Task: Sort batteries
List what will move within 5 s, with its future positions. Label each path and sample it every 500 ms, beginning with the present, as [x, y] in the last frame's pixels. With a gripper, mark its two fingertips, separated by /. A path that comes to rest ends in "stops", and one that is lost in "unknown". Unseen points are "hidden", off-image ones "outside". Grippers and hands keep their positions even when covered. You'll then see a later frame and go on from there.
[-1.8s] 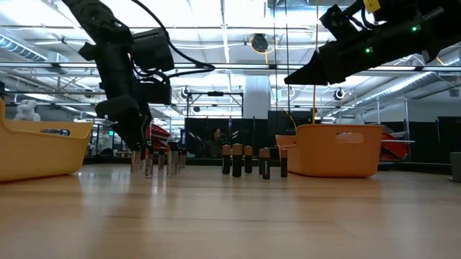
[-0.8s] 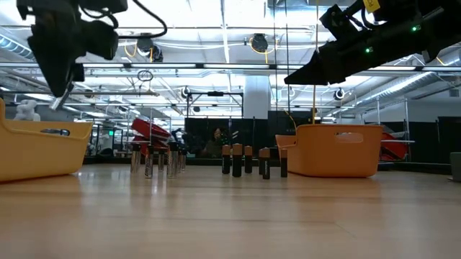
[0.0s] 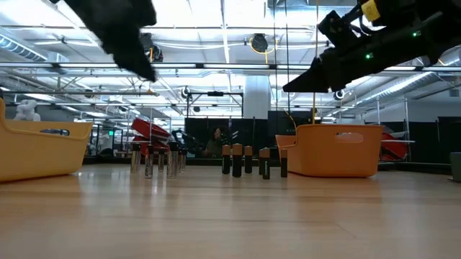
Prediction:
robot's left gripper: [156, 81]/[155, 76] [179, 77]/[182, 75] [182, 71]/[185, 72] [188, 83]/[193, 84] [196, 86]/[202, 89] stops
robot's right gripper: [283, 87]/[287, 86] [259, 91]/[260, 89] [232, 112]/[232, 111] [246, 128]/[244, 127] [233, 131]/[233, 130] [234, 131]/[234, 129] [240, 129]/[237, 126] [230, 138]/[226, 135] [227, 148]/[222, 145] [223, 167]/[219, 163] [221, 165]/[220, 165]

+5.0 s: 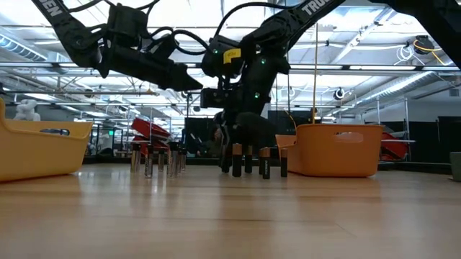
black and copper battery: [225, 159] [274, 103] hidden hidden hidden hidden hidden hidden hidden hidden hidden
black and copper battery: [249, 160] [249, 160] [249, 160] [249, 160] [249, 160] [249, 160] [249, 160] [249, 160] [242, 133] [273, 129] hidden
robot's left gripper: [197, 85]/[203, 87] [197, 92]/[203, 93] [200, 92]/[205, 92] [199, 93]/[204, 94] [199, 96]/[204, 97] [199, 97]/[203, 99] [199, 98]/[203, 99] [199, 98]/[203, 99] [198, 98]/[203, 99] [198, 104]/[203, 106] [201, 107]/[205, 108]
robot's right gripper: [221, 165]/[220, 165] [271, 115]/[271, 115] [306, 150]/[307, 149] [252, 108]/[253, 109] [250, 142]/[247, 142] [244, 156]/[244, 155] [242, 165]/[244, 164] [243, 165]/[243, 164] [235, 132]/[235, 132] [276, 127]/[277, 127] [297, 148]/[298, 147]

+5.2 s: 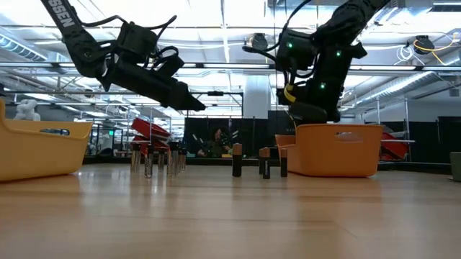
black and copper battery: [262, 162] [262, 162] [262, 162] [262, 162] [262, 162] [263, 154] [266, 120] hidden hidden hidden hidden
robot's left gripper: [201, 106]/[206, 108] [201, 106]/[206, 108] [201, 106]/[206, 108] [203, 106]/[207, 107] [203, 105]/[207, 106] [203, 105]/[207, 106] [202, 105]/[207, 107] [203, 103]/[208, 104] [212, 97]/[211, 96] [213, 92]/[211, 91] [214, 93]/[215, 92]
robot's right gripper: [301, 156]/[304, 155] [288, 143]/[292, 142] [247, 114]/[249, 116] [257, 142]/[257, 141] [263, 166]/[262, 164] [259, 167]/[258, 167] [277, 111]/[278, 111] [314, 156]/[316, 154] [258, 96]/[260, 98] [235, 121]/[236, 125] [229, 158]/[231, 157]

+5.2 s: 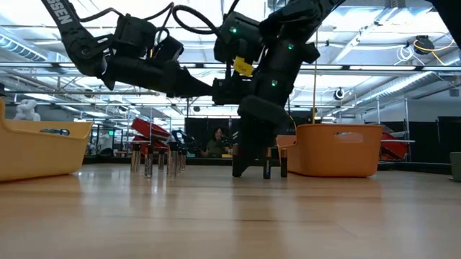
black and copper battery: [237, 160] [222, 166] [207, 171] [207, 171] [207, 171] hidden hidden hidden hidden hidden hidden
black and copper battery: [267, 163] [270, 169] [272, 174] stops
robot's right gripper: [236, 171]/[237, 169] [234, 167]/[234, 167] [222, 150]/[223, 150] [211, 159]/[213, 158] [212, 180]/[213, 178] [237, 139]/[237, 138] [310, 131]/[311, 130] [272, 92]/[276, 94] [264, 133]/[261, 133] [282, 151]/[275, 150] [301, 155]/[293, 153]

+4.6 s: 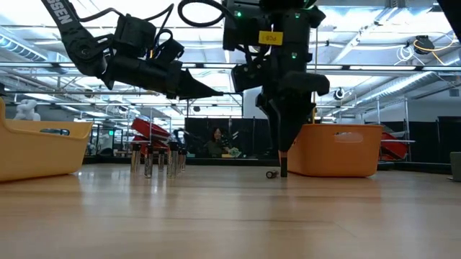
black and copper battery: [284, 163] [284, 163] [284, 163] [284, 163] [290, 148] [299, 126] hidden hidden hidden hidden hidden
robot's left gripper: [213, 94]/[215, 93] [213, 94]/[215, 92] [213, 94]/[215, 92] [213, 94]/[215, 92] [213, 94]/[215, 92] [213, 94]/[215, 93] [211, 113]/[213, 112] [187, 136]/[188, 134] [186, 137]/[185, 135] [198, 136]/[199, 135] [205, 144]/[205, 146]
robot's right gripper: [283, 152]/[276, 150] [299, 154]/[291, 153] [283, 155]/[276, 153] [288, 170]/[281, 167] [285, 164]/[284, 164] [317, 140]/[317, 140] [319, 160]/[319, 159] [294, 146]/[295, 142] [283, 124]/[286, 121] [276, 115]/[279, 113] [275, 114]/[278, 113]

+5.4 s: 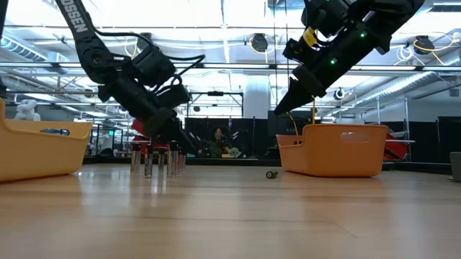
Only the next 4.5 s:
silver battery: [183, 160] [184, 159] [185, 158] [170, 148] [97, 103] [48, 112] hidden hidden hidden hidden
silver battery: [161, 160] [158, 163] [154, 167] [151, 170] stops
robot's left gripper: [196, 152]/[195, 154] [191, 157]/[191, 156] [188, 160]/[188, 159] [194, 149]/[194, 148] [132, 87]/[132, 84] [63, 127]/[63, 120] [143, 71]/[140, 54] [150, 112]/[149, 112] [143, 140]/[134, 141] [138, 163]/[131, 166]
robot's right gripper: [274, 112]/[277, 111] [274, 112]/[277, 111] [274, 112]/[277, 111] [266, 115]/[270, 114] [260, 114]/[264, 113] [260, 113]/[264, 112] [262, 106]/[267, 104] [264, 106]/[268, 103] [265, 108]/[269, 105] [266, 109]/[270, 107]

